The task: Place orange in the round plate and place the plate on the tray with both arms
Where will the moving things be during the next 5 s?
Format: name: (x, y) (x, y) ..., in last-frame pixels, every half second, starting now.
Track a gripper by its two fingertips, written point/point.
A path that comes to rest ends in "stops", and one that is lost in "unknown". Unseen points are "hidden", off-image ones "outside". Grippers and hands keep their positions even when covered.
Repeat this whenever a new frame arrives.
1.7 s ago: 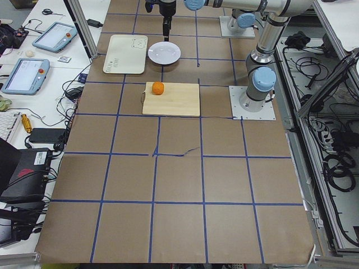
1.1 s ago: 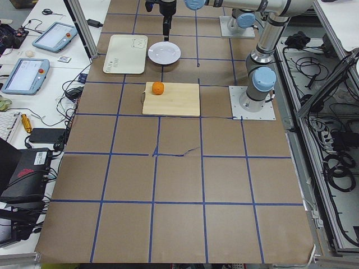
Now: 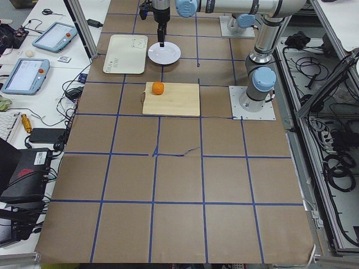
orange: (158, 88) (158, 88) (158, 88) (158, 87) (157, 85) (156, 71) (162, 61) (167, 51) (164, 50) (162, 48) (162, 48)
robot's left gripper: (161, 49)/(163, 38) (151, 71)/(153, 61) (155, 90)/(156, 79) (156, 94)/(157, 84) (155, 90)/(156, 82) (155, 72)/(154, 63) (163, 55)/(161, 48) (167, 56)/(165, 49) (164, 54)/(161, 44) (162, 47)/(160, 36) (164, 32)/(166, 21)
robot's right gripper: outside outside outside outside outside outside outside outside outside outside (159, 3)/(162, 2)

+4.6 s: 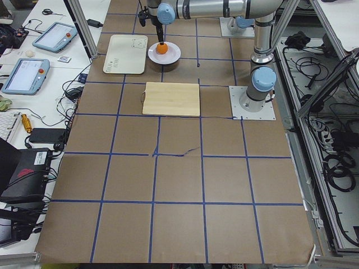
robot's left gripper: (162, 45)/(161, 34) (164, 31)/(166, 20) (161, 38)/(163, 27) (162, 42)/(164, 31) stops
robot's right gripper: outside (160, 6)/(163, 6) (165, 26)/(168, 28) (168, 36)/(170, 38) (169, 40)/(171, 42) (169, 43)/(172, 44) (170, 45)/(172, 47) (170, 47)/(172, 48) (169, 48)/(171, 49) stops

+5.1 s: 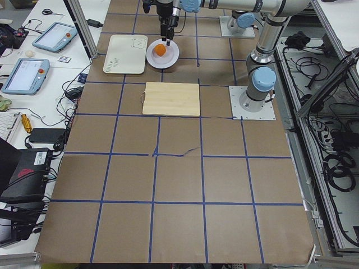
orange: (160, 50) (161, 55) (160, 56) (154, 50) (139, 49) (124, 48) (123, 51) (125, 52) (125, 53) (126, 50) (128, 47)
round white plate: (163, 54) (162, 53) (161, 51) (154, 46) (140, 45) (126, 44) (125, 46) (127, 48) stops
robot's right gripper: (168, 45)/(169, 46) (168, 45)/(168, 45) (166, 41)/(166, 41) (157, 30)/(157, 30) (135, 26)/(136, 26) (127, 33)/(128, 33) (132, 38)/(133, 39) (134, 40)/(135, 40) (134, 40)/(134, 41) (134, 41)/(135, 41) (130, 31)/(134, 35)

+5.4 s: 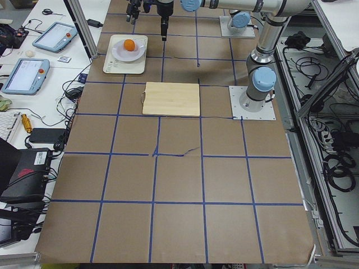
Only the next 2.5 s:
robot's right gripper: (129, 21)/(133, 23) (138, 4)/(142, 2) outside outside outside outside

